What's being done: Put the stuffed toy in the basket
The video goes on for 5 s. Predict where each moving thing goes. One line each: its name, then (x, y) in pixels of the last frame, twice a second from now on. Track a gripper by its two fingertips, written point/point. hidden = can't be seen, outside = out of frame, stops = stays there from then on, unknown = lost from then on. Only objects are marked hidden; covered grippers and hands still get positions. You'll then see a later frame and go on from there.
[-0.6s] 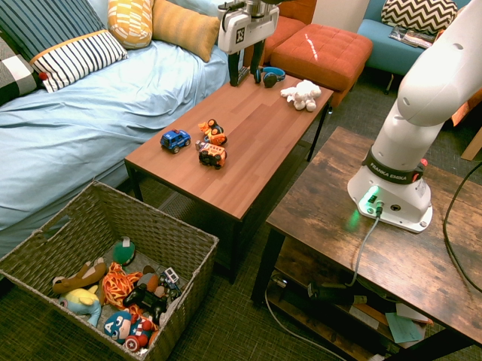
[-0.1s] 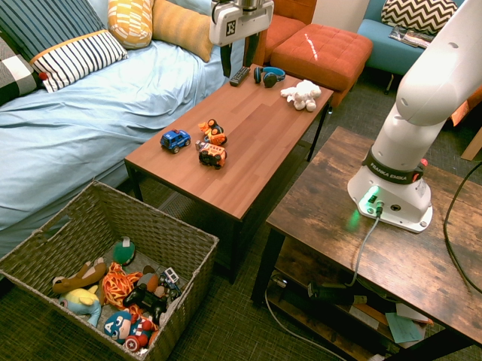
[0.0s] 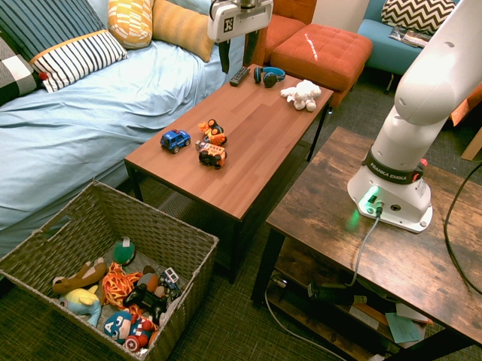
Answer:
white stuffed animal: (303, 95) (303, 95) (303, 95) (303, 95) (303, 95) (303, 95) (303, 94) (301, 93) (295, 83) (281, 64) (263, 49)
gripper: (246, 62)/(227, 70) (280, 41)/(259, 46) (302, 48)/(282, 52) (308, 57)/(288, 57) (310, 74)/(292, 73) (313, 90)/(296, 90) (313, 92)/(296, 92) (310, 92)/(297, 93) (301, 81)/(294, 81) (283, 52)/(279, 52) (257, 44)/(253, 44)

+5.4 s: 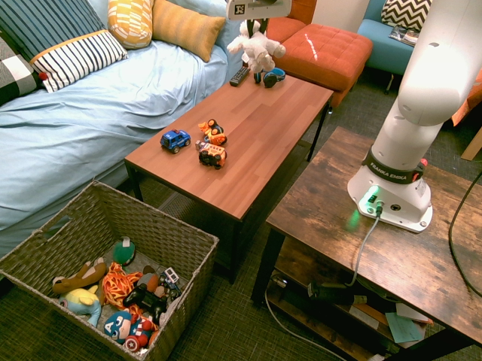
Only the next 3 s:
white stuffed animal: (256, 47) (212, 59) (172, 84) (149, 114) (137, 153) (125, 193) (116, 223)
gripper: (253, 41)/(249, 42) (208, 51)/(204, 51) (163, 79)/(158, 80) (142, 102)/(137, 104) (99, 149)/(94, 152) (105, 201)/(100, 204) (111, 205)/(102, 211)

